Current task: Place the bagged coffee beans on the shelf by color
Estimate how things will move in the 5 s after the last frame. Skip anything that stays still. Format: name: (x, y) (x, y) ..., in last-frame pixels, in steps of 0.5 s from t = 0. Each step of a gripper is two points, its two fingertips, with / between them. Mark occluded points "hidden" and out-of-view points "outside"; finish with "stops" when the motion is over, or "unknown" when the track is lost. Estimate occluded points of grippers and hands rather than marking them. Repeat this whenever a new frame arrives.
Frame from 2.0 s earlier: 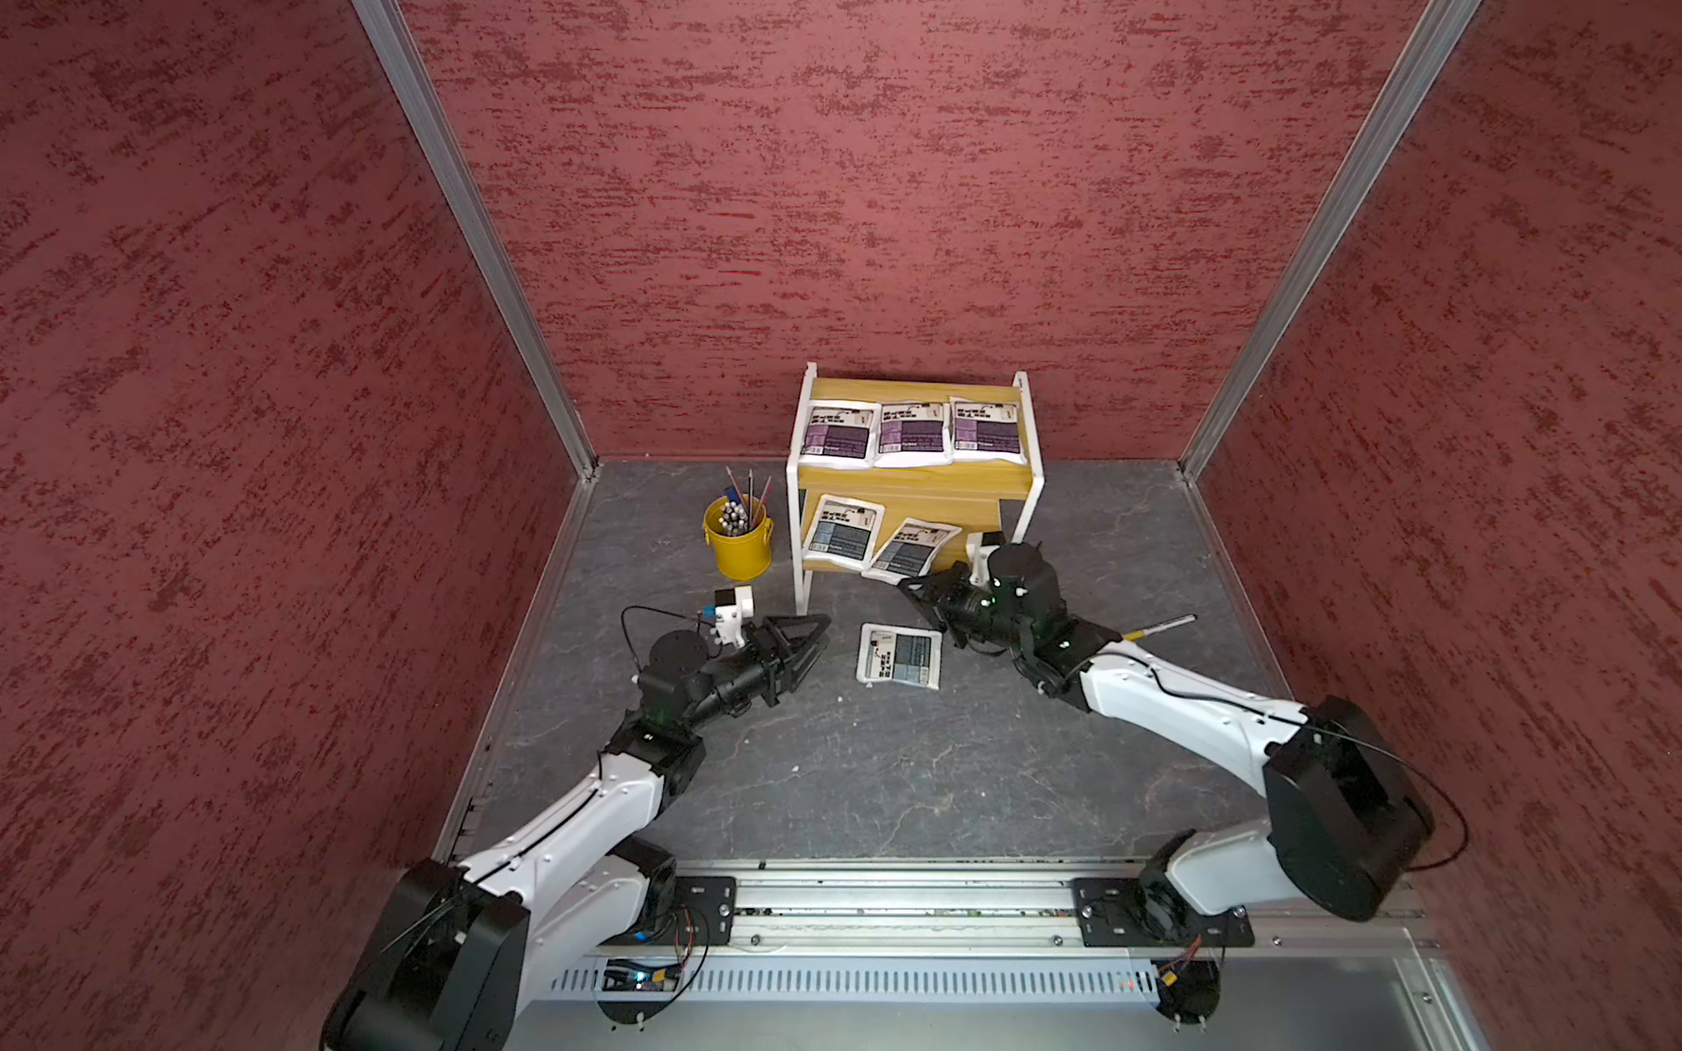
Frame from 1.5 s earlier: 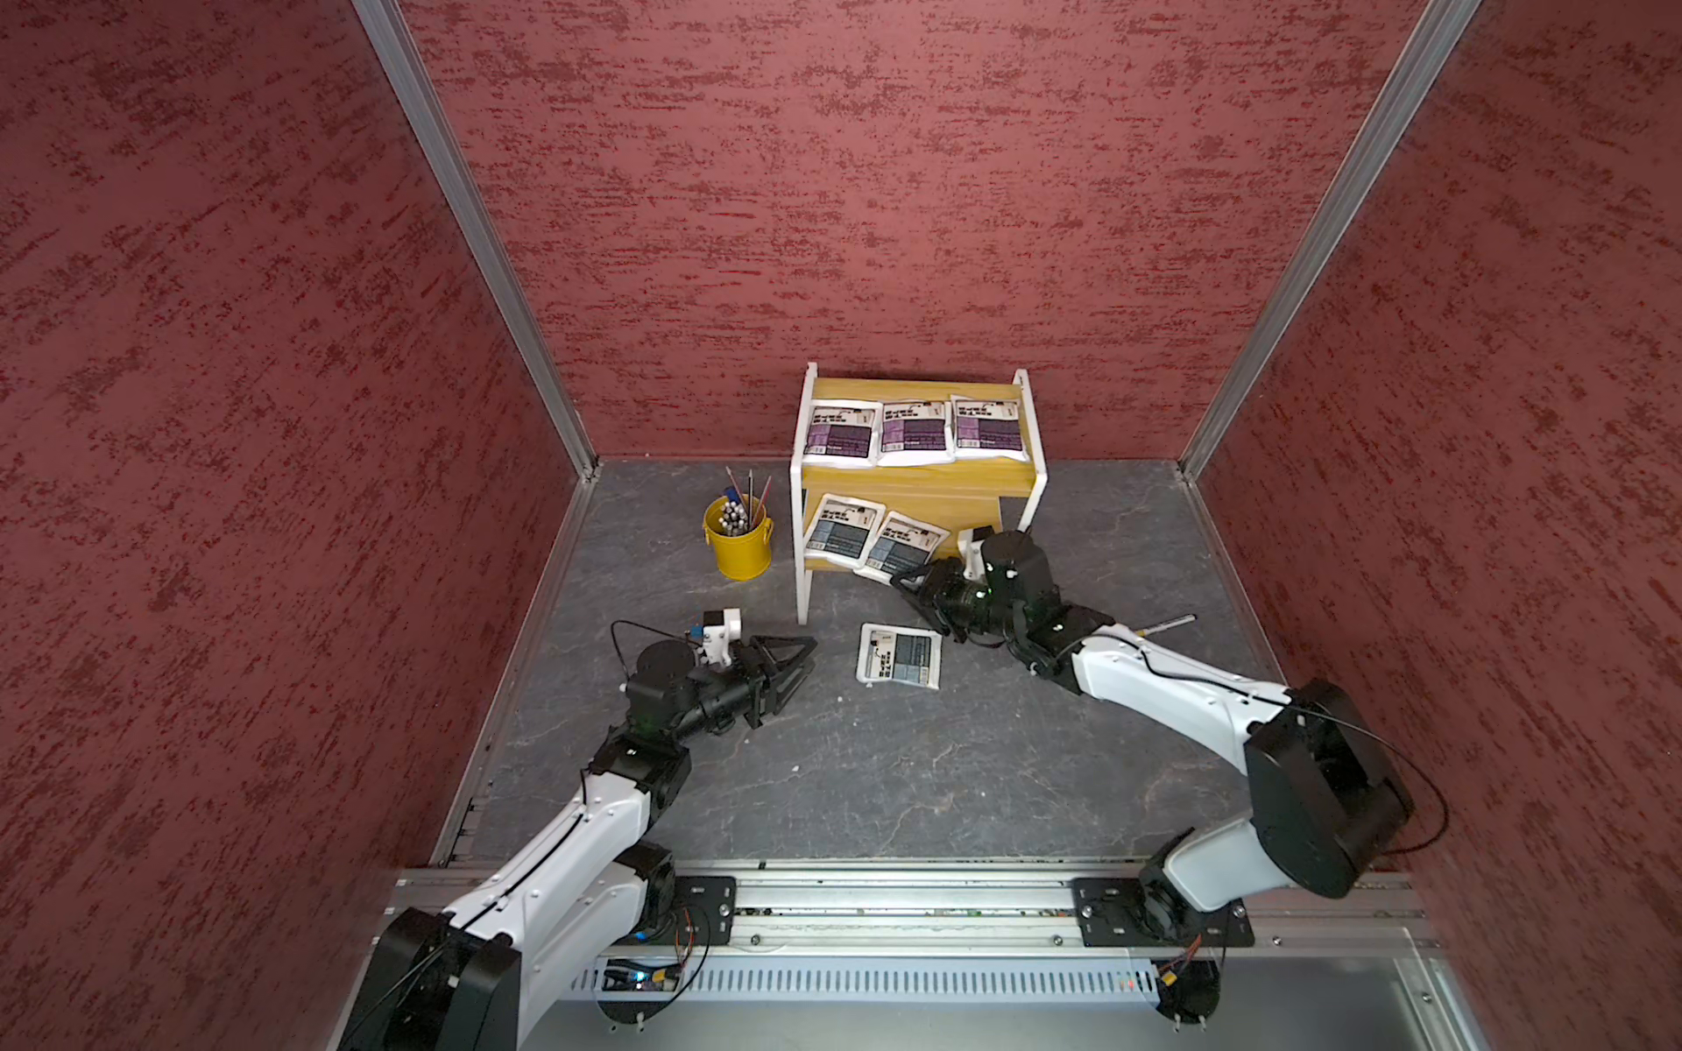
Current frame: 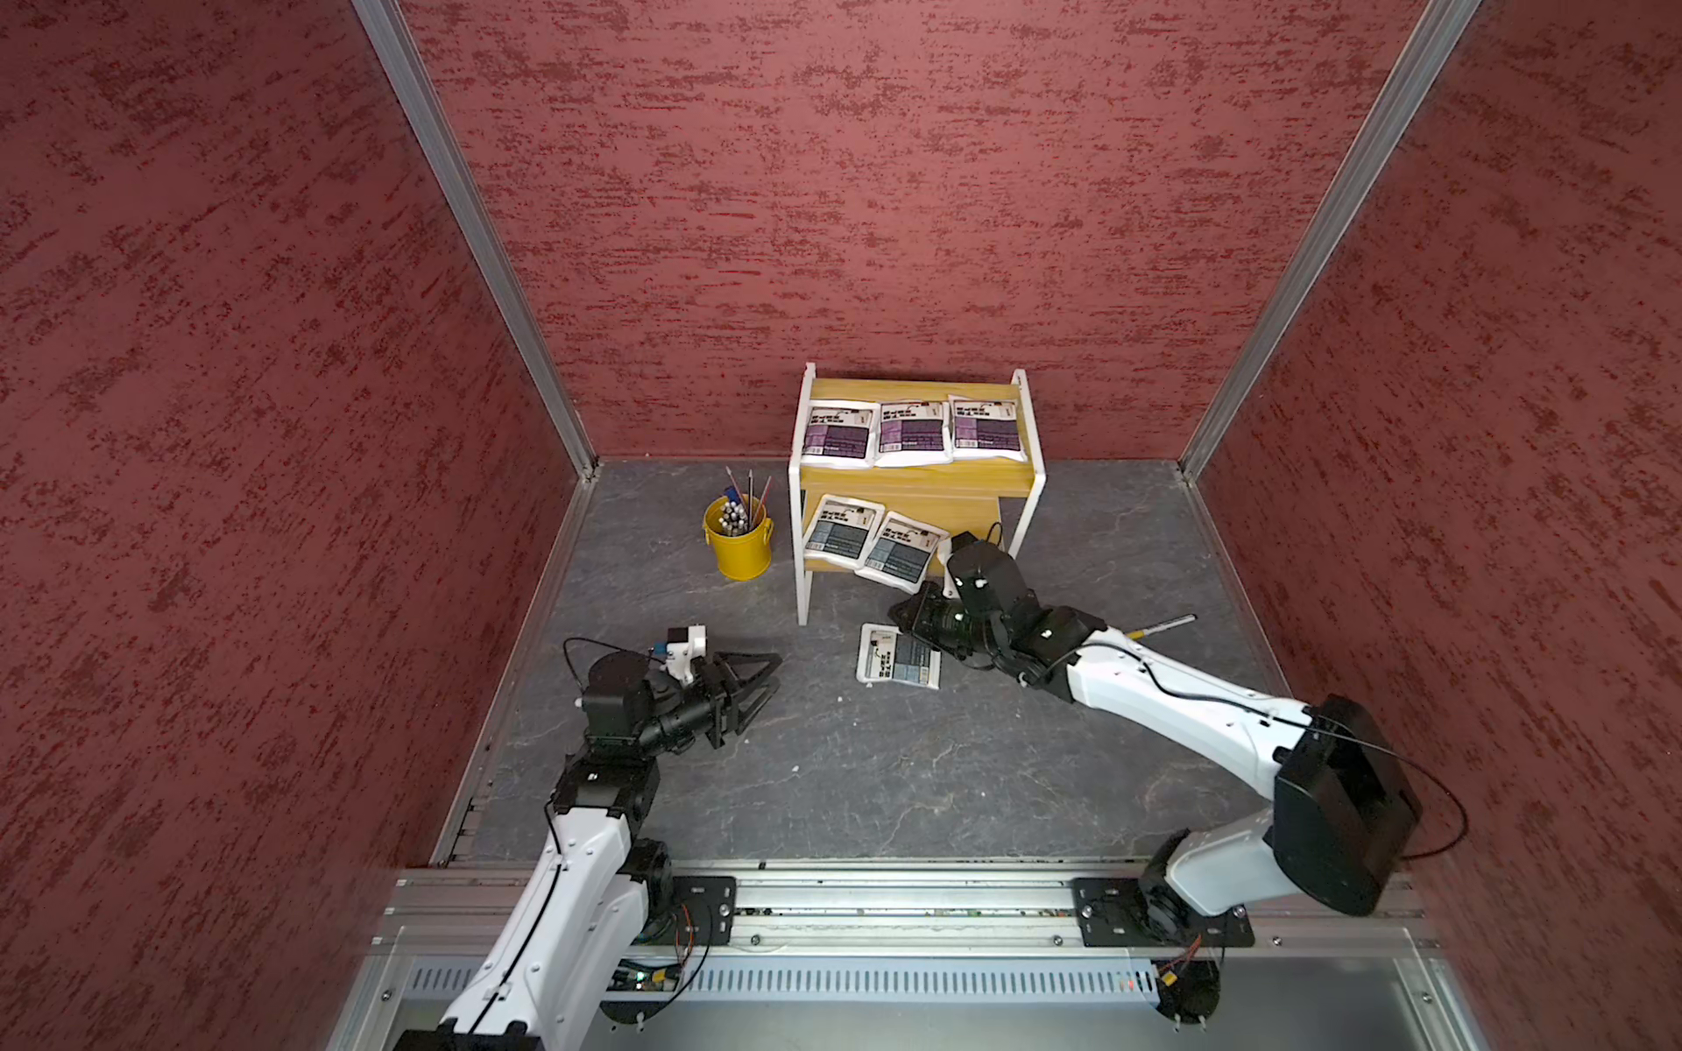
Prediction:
blue-grey coffee bag: (899, 657) (899, 657) (899, 657) (899, 657) (899, 657) (899, 657) (899, 657) (898, 670) (897, 708) (897, 725) (899, 725)
robot's left gripper: (778, 680)/(780, 660) (778, 684)/(780, 663) (778, 690)/(781, 668) (779, 698)/(787, 674) (780, 712)/(790, 683) (772, 720)/(786, 689) (770, 723)/(784, 692) (769, 724)/(783, 694) (769, 726)/(783, 695) (779, 744)/(794, 712) (814, 781)/(837, 749)
robot's right gripper: (891, 612)/(892, 612) (900, 591)/(900, 591) (901, 580)/(901, 580) (905, 657)/(924, 666) (912, 690)/(928, 716) (909, 669)/(914, 698) (916, 669)/(919, 694) (919, 678)/(920, 685) (929, 720)/(930, 720) (928, 708)/(947, 741) (954, 696)/(979, 725)

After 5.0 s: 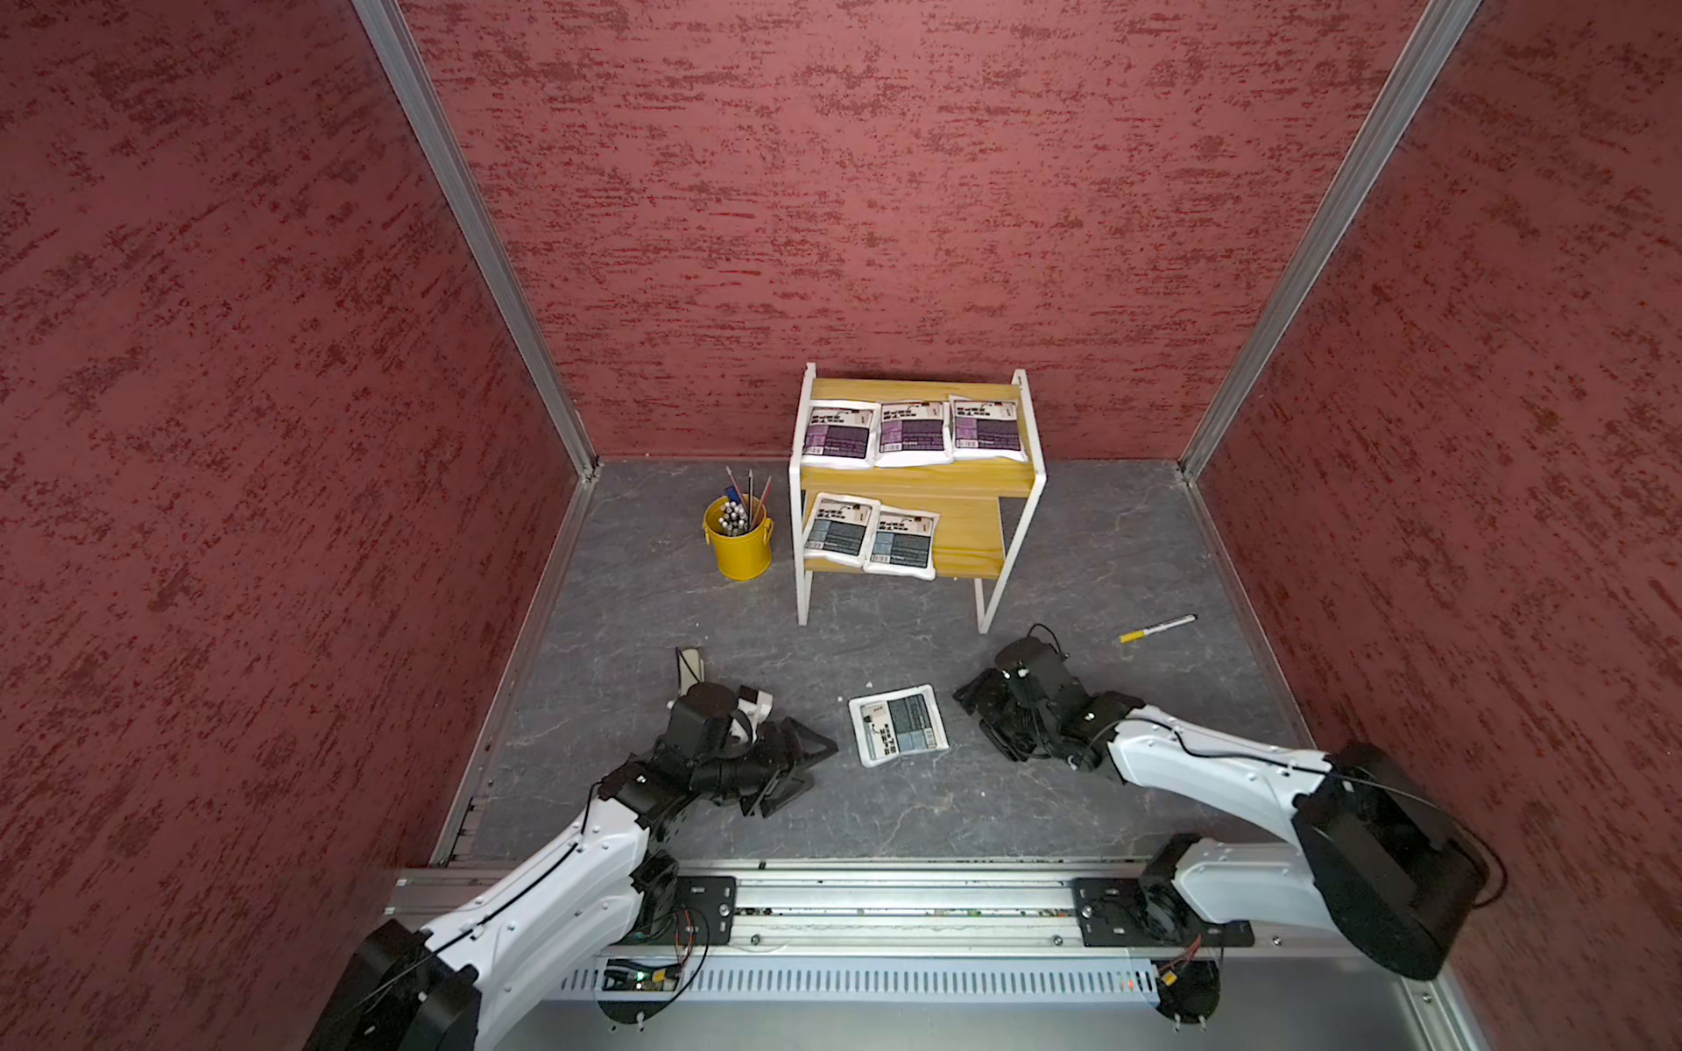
blue-grey coffee bag: (899, 725) (892, 724) (888, 723) (888, 722) (882, 720) (878, 717) (878, 717) (878, 713) (878, 712) (873, 700) (873, 647)
robot's left gripper: (814, 781)/(837, 749) (825, 768)/(846, 738) (798, 757)/(815, 723) (814, 771)/(834, 734) (835, 774)/(857, 739) (833, 772)/(855, 737) (827, 740)/(851, 716) (847, 745)/(861, 732) (853, 743)/(854, 743) (854, 724)/(855, 724) (856, 675)/(857, 674)
robot's right gripper: (953, 696)/(978, 724) (916, 703)/(944, 726) (892, 714)/(923, 732) (903, 684)/(936, 697) (897, 707)/(930, 718) (888, 740)/(919, 751) (883, 731)/(908, 742) (871, 725)/(886, 734) (869, 722)/(890, 735) (908, 728)/(932, 744) (893, 682)/(906, 705)

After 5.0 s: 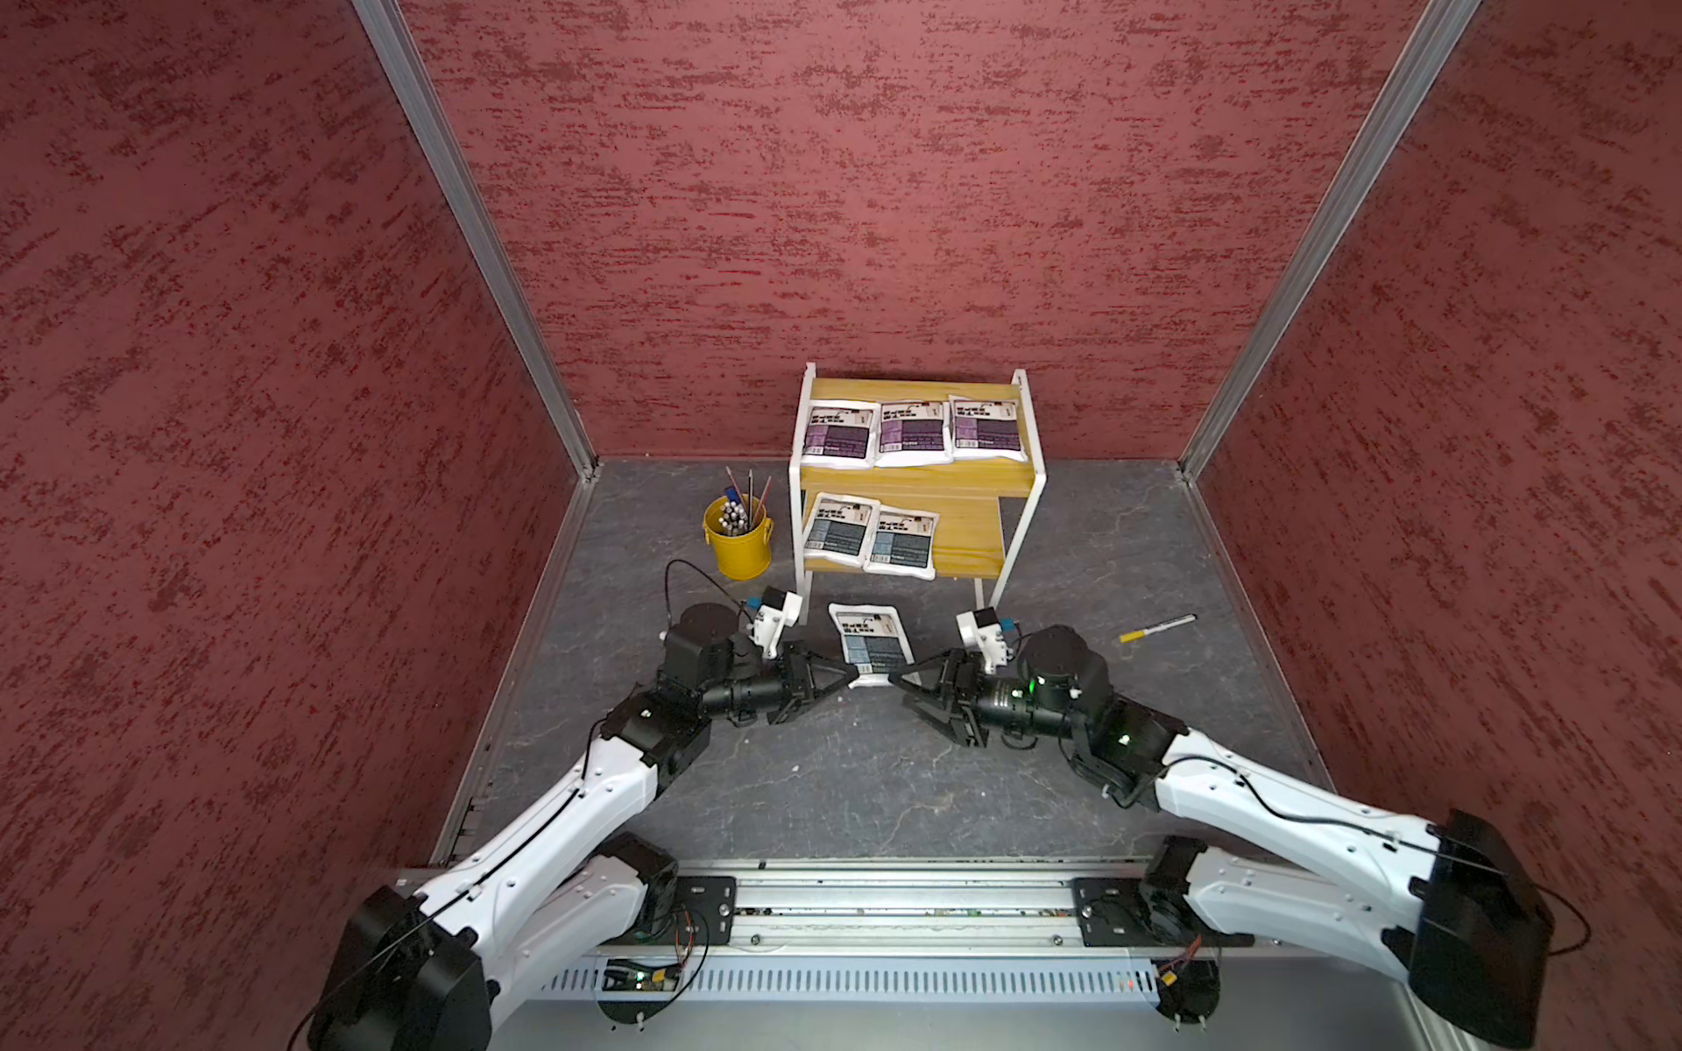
blue-grey coffee bag: (873, 644) (874, 619) (881, 613) (886, 605) (886, 610) (894, 621) (914, 636) (917, 629) (929, 585) (934, 549) (961, 533)
robot's left gripper: (857, 674)/(858, 673) (857, 649)/(857, 648) (870, 653)/(870, 652) (870, 650)/(870, 649) (871, 650)/(871, 650) (861, 655)/(872, 643) (800, 659)/(821, 626) (785, 685)/(810, 648) (780, 689)/(803, 651) (773, 700)/(797, 663) (769, 713)/(793, 674)
robot's right gripper: (887, 678)/(899, 702) (861, 666)/(867, 693) (864, 634)/(864, 657) (881, 629)/(880, 645) (881, 639)/(881, 645) (888, 645)/(888, 648) (909, 663)/(910, 666) (906, 651)/(907, 654) (926, 612)/(927, 614) (922, 567)/(923, 570) (950, 547)/(951, 550)

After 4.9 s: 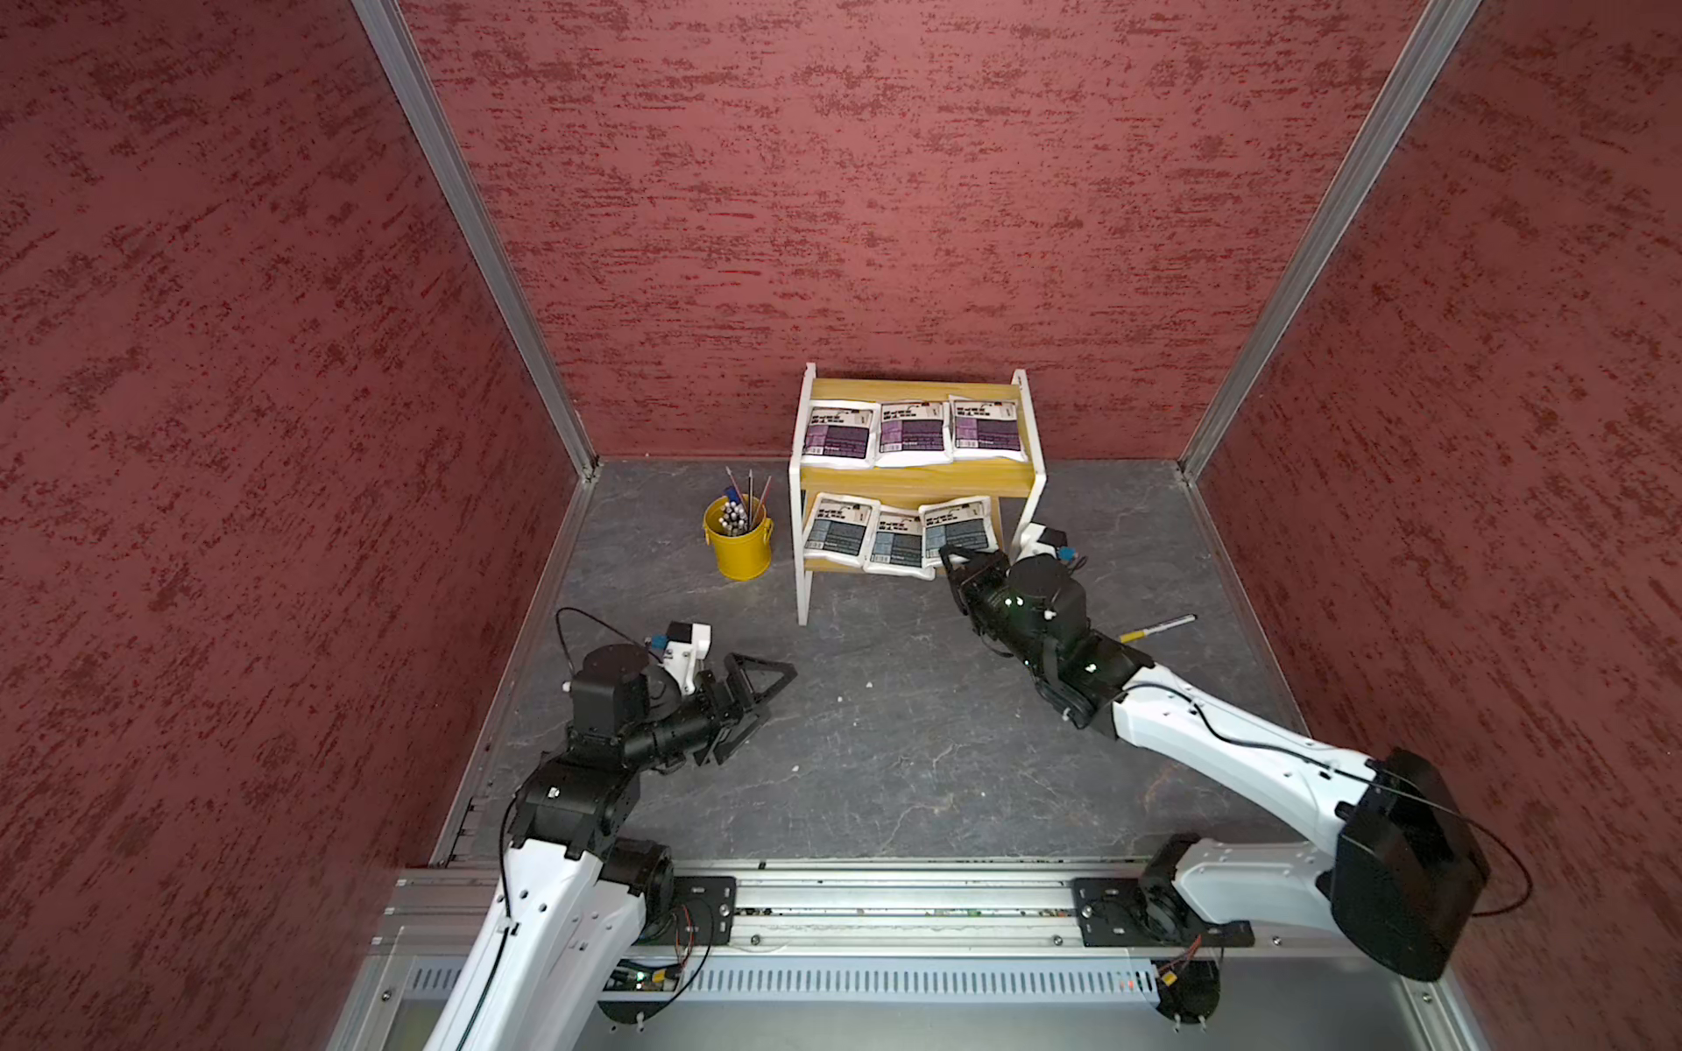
robot's left gripper: (769, 711)/(794, 672) (769, 716)/(794, 677) (768, 718)/(793, 679) (768, 719)/(793, 680) (769, 722)/(793, 681) (760, 712)/(790, 671) (687, 670)/(738, 634) (638, 646)/(697, 617) (625, 606)/(687, 588) (634, 594)/(693, 584) (657, 579)/(717, 575)
robot's right gripper: (945, 550)/(946, 552) (961, 547)/(961, 550) (958, 552)/(959, 555) (954, 543)/(961, 566) (968, 578)/(979, 609) (1003, 617)/(1028, 644) (1062, 589)/(1111, 609) (1066, 584)/(1124, 589) (1064, 584)/(1120, 583) (1066, 597)/(1123, 596) (1063, 583)/(1124, 582)

